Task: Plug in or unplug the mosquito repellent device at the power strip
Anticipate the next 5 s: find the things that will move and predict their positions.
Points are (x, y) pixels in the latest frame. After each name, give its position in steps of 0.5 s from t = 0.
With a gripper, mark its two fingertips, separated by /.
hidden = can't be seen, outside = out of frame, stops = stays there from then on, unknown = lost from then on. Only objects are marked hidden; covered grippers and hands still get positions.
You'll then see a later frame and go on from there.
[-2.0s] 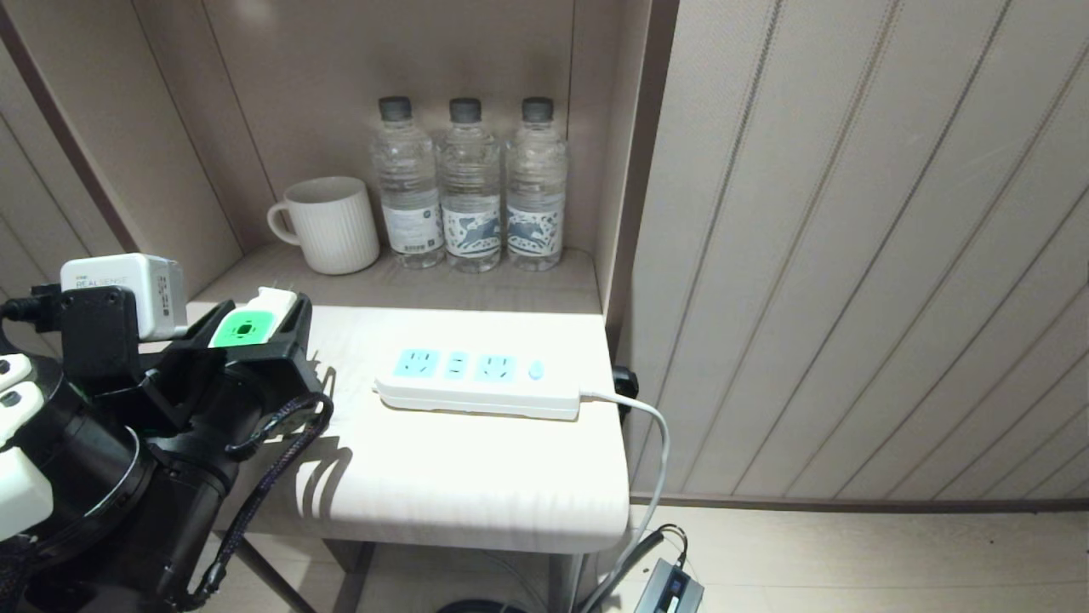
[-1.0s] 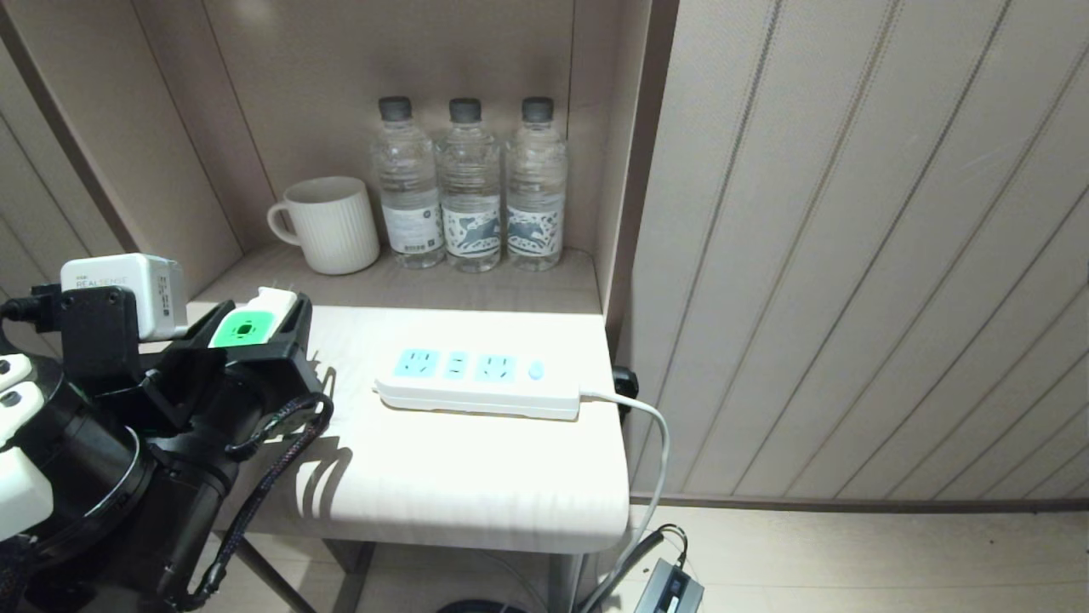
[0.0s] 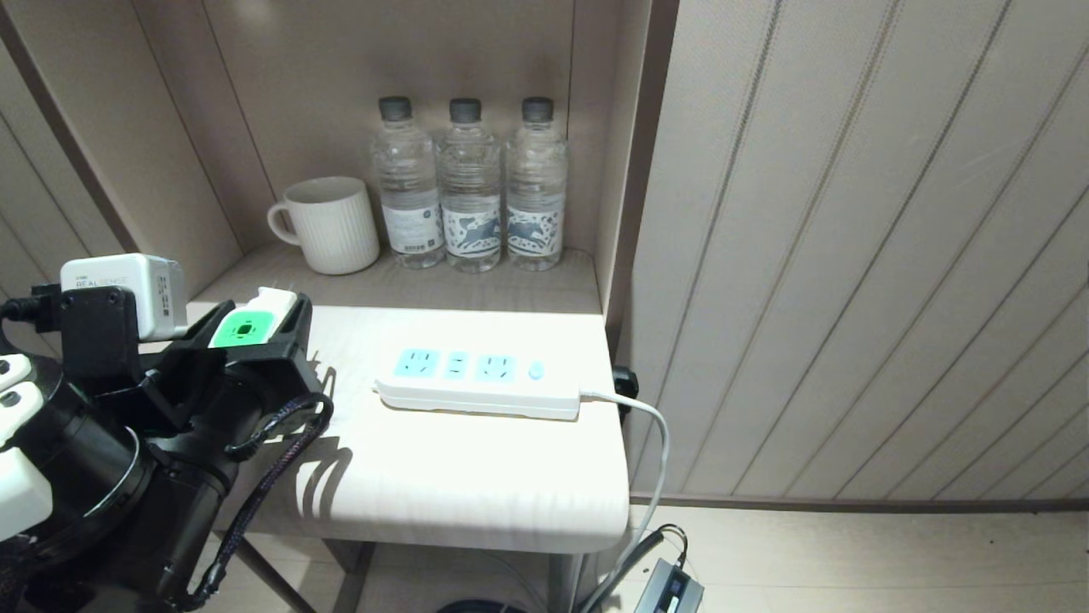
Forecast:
green mosquito repellent device: (262, 349) (262, 349) (262, 349) (262, 349) (264, 349) (263, 336) (228, 282) (212, 268) (269, 344) (290, 371) (309, 398)
robot's left gripper: (255, 328)/(320, 324) (255, 329)/(320, 325) (254, 329)/(319, 326) (254, 330)/(319, 326) (256, 332)/(321, 329) (264, 316)/(329, 313) (241, 224)/(311, 221) (183, 197)/(261, 203) (284, 308)/(346, 301) (296, 329)/(358, 322) (333, 372)/(397, 371)

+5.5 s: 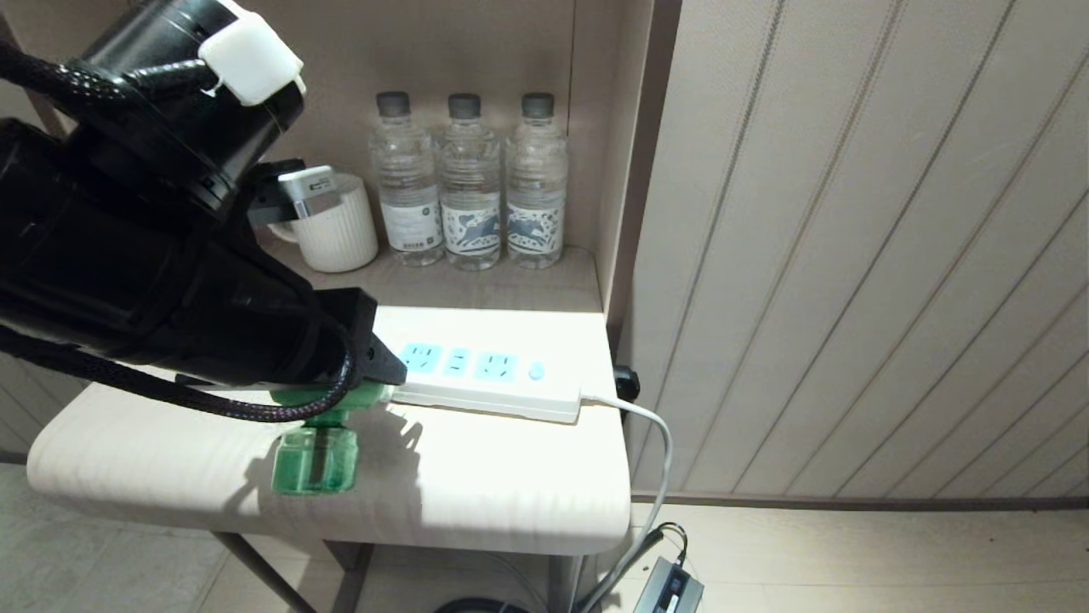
green mosquito repellent device: (327, 422) (302, 419) (362, 444) (385, 453) (407, 462) (423, 471) (428, 479) (434, 485) stops
white power strip: (480, 378) (482, 410) (487, 458) (487, 461) (488, 464) (489, 476) (492, 501) stops
robot's left gripper: (338, 373)/(402, 372) (317, 365)/(384, 365) (368, 398)/(430, 402) (393, 431)/(452, 432) (412, 442)/(468, 443) (414, 442)/(470, 443) (423, 456)/(478, 457) (418, 458)/(470, 456) (421, 462)/(470, 461) (424, 468)/(473, 466) (429, 465)/(477, 463)

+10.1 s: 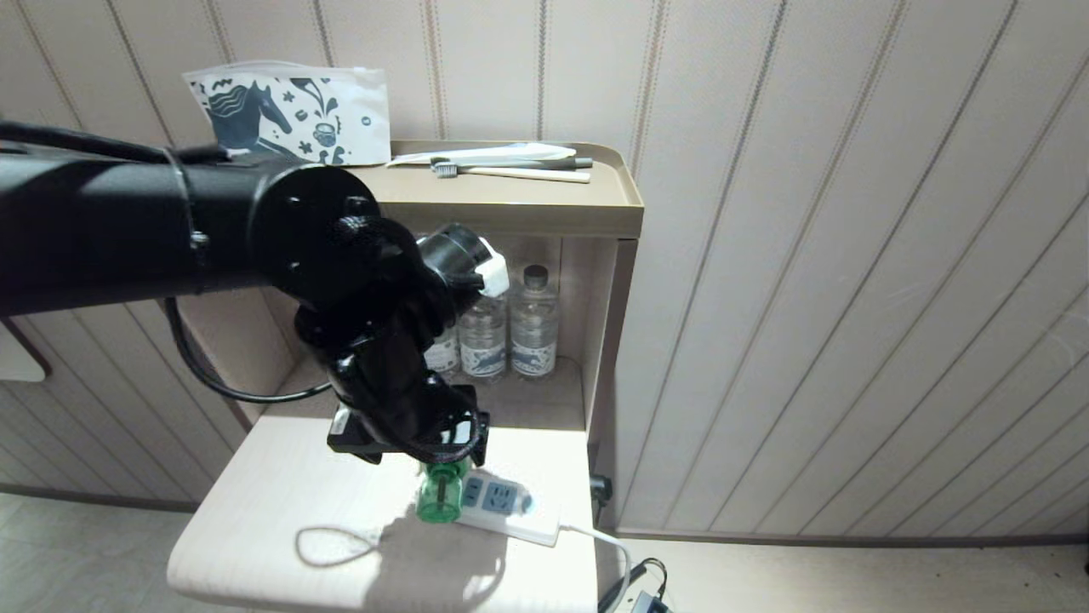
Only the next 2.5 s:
robot's left gripper: (382, 457)/(485, 457) (293, 459)/(364, 456) (10, 512)/(14, 510) outside outside outside

